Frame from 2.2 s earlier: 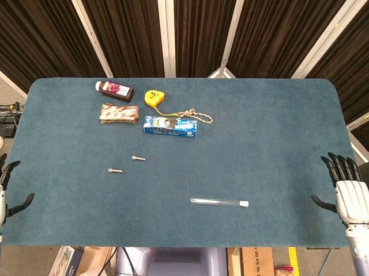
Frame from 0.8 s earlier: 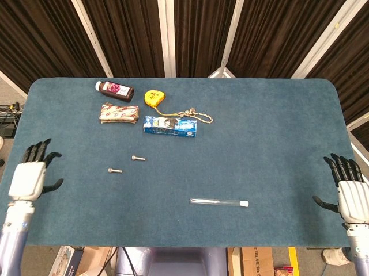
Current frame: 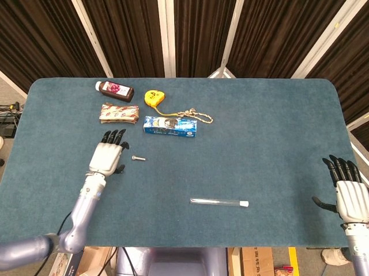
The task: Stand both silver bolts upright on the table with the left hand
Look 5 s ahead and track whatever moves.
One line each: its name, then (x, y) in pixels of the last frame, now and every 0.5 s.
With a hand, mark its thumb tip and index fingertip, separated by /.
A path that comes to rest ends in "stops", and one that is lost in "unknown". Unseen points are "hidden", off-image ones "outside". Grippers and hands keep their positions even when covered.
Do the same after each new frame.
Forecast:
silver bolt: (138, 158) (138, 158) hidden hidden hidden hidden hidden hidden (139, 155) (145, 158) (149, 162)
left robot hand: (124, 166)/(129, 148) (140, 159)/(143, 144) (144, 161)/(147, 150) (143, 161)/(146, 152) (141, 161)/(144, 154) (139, 161)/(143, 155) (139, 161)/(142, 156) (139, 161)/(142, 156) (142, 158)/(144, 154) (148, 160)/(149, 156) (151, 163)/(152, 160)

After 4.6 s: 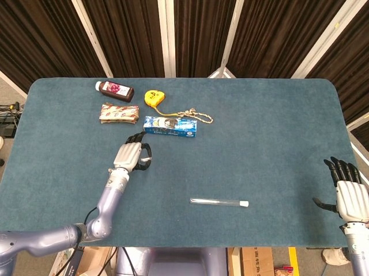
left robot hand: (150, 161)/(150, 157) (151, 164)/(152, 160) (148, 164)/(149, 160) (147, 164)/(148, 161) (147, 165)/(149, 161) (143, 166)/(147, 157) (128, 162)/(132, 154) (121, 168)/(123, 161) (120, 172)/(121, 166) stops

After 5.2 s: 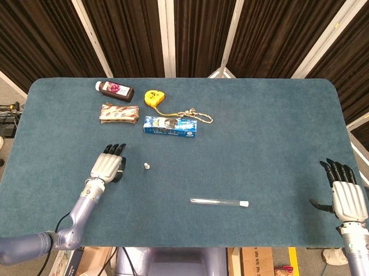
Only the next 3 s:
silver bolt: (115, 171) (118, 168) (124, 168) stops
left robot hand: (121, 172)/(122, 169) (123, 170)/(124, 167) (125, 170)/(126, 166) (123, 170)/(124, 166) (121, 170)/(125, 159) (103, 165)/(109, 145) (56, 185)/(56, 161)

